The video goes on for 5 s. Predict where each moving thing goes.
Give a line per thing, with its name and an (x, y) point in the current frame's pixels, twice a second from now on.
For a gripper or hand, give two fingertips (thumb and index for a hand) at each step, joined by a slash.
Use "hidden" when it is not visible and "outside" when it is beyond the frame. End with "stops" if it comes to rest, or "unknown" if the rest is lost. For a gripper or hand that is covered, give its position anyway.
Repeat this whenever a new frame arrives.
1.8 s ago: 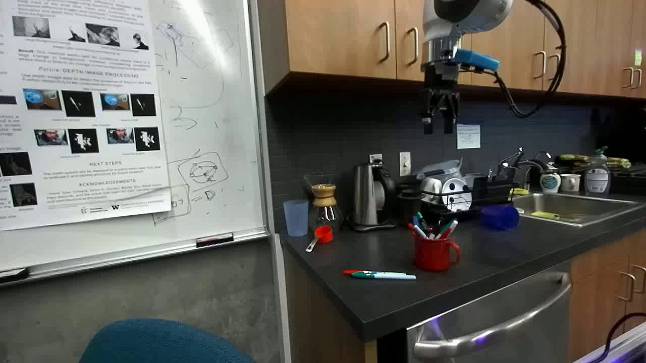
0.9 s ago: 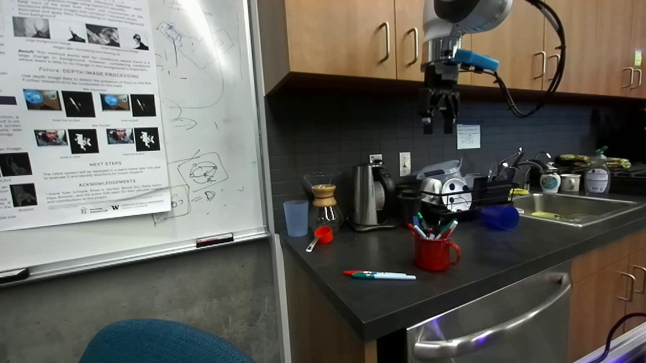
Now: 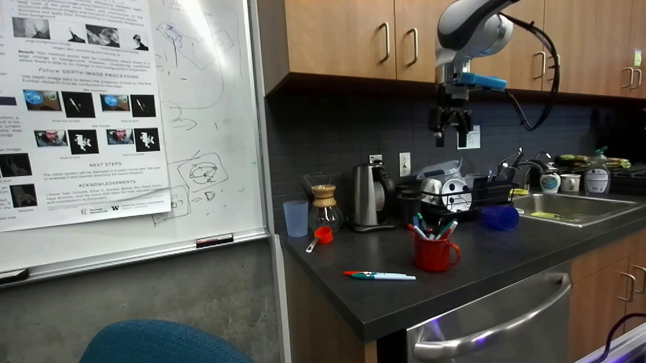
gripper: (462, 148)/(442, 148) (481, 161)/(461, 162) (495, 173)/(475, 174) (497, 179)/(476, 181) (507, 197)/(484, 199) (507, 210)/(484, 211) (508, 215)/(483, 216) (510, 221)/(485, 222) (501, 219)/(476, 219) (493, 218)/(474, 218) (486, 219)/(482, 219)

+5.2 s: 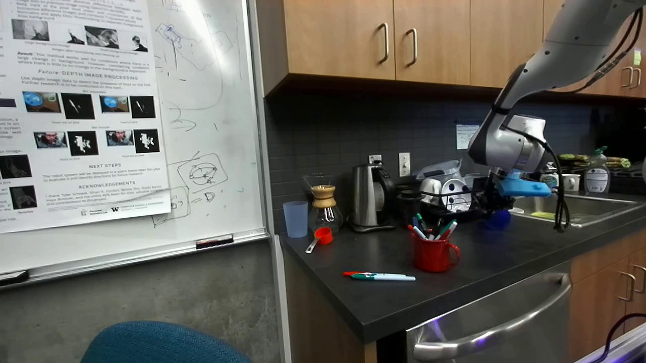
human hand on the left: outside outside outside outside outside outside (560, 152)/(553, 146) (561, 160)/(555, 155) (558, 159)/(552, 158) stops
human hand on the right: outside outside outside outside outside outside (599, 159)/(592, 167) (565, 176)/(557, 182) (554, 179)/(546, 185) (544, 183)/(536, 188) (549, 176)/(542, 181)
gripper: (485, 218)/(485, 218) (490, 217)/(483, 216) (494, 211)/(474, 211) (488, 208)/(464, 210) (491, 211)/(467, 212) (492, 214)/(468, 216) (508, 216)/(483, 217) (528, 212)/(502, 215) (519, 193)/(493, 196) (514, 184)/(488, 187) (522, 203)/(496, 208)

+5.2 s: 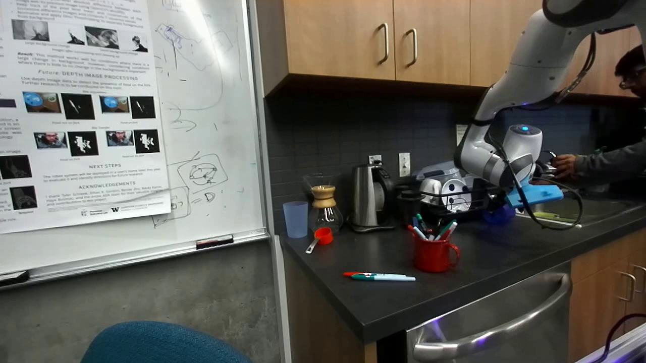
dark blue plastic cup: (498, 214) (498, 213) (498, 213) (497, 213) (497, 213) (498, 212) (502, 211) (506, 210) (508, 209) (518, 207) (513, 204)
human hand on the left: (554, 157)/(550, 162) (554, 157)/(550, 162) (554, 157)/(549, 162) (554, 157)/(549, 162) (555, 158)/(550, 163) (557, 160)/(552, 164) (583, 153)/(578, 157) outside outside outside outside
human hand on the right: (553, 171)/(547, 176) (554, 171)/(548, 176) (554, 170)/(548, 176) (554, 171)/(548, 176) (555, 171)/(549, 177) (558, 171)/(553, 177) (586, 162)/(581, 167) outside outside outside outside
gripper: (518, 211)/(493, 216) (510, 208)/(485, 215) (507, 203)/(483, 211) (513, 202)/(488, 210) (517, 204)/(493, 212) (516, 200)/(492, 209) (518, 200)/(498, 207) (516, 200)/(506, 204) (517, 199)/(516, 200) (526, 200)/(524, 201) (534, 200)/(533, 201)

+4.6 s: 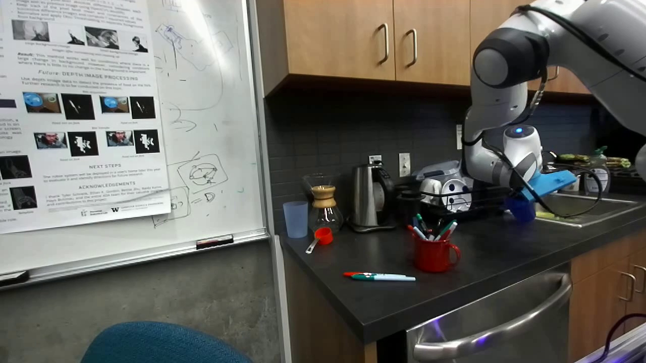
dark blue plastic cup: (520, 207) (512, 203) (504, 200) (502, 206) (500, 211) (497, 221) (495, 232) stops
gripper: (530, 201)/(529, 201) (529, 199)/(528, 200) (509, 197)/(508, 197) (507, 197)/(506, 197) (506, 206)/(505, 206) (504, 215)/(503, 215) (507, 214)/(498, 216) (504, 204)/(487, 208) (498, 188)/(481, 191) (490, 179)/(475, 182) (475, 191)/(464, 195)

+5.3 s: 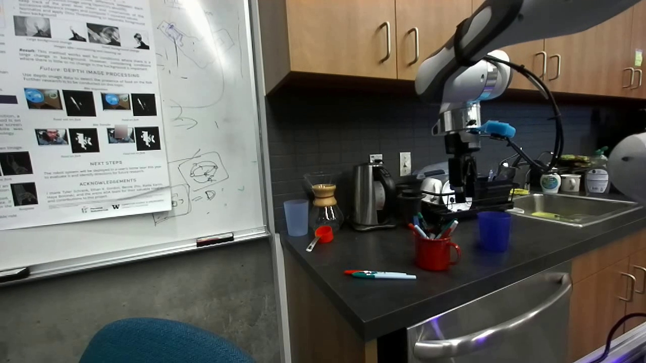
gripper: (470, 199)/(461, 204) (468, 207)/(460, 213) (455, 221)/(441, 228) (447, 225)/(431, 232) (437, 215)/(423, 224) (424, 204)/(414, 219) (423, 203)/(415, 219) (403, 208)/(400, 225) (382, 220)/(388, 239) (379, 235)/(389, 253) (379, 249)/(390, 265)

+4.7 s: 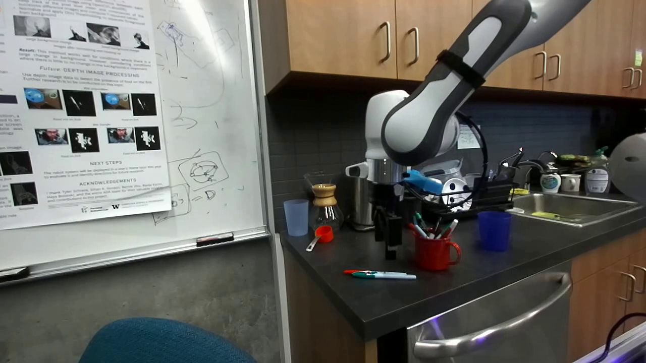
gripper: (379, 242)/(390, 259) (380, 253)/(391, 270) (378, 263)/(388, 281) (370, 267)/(377, 287) (363, 263)/(369, 284) (362, 257)/(367, 279) (361, 260)/(366, 282) (364, 264)/(369, 283) (364, 273)/(366, 281) (364, 270)/(365, 276) (360, 256)/(361, 262)

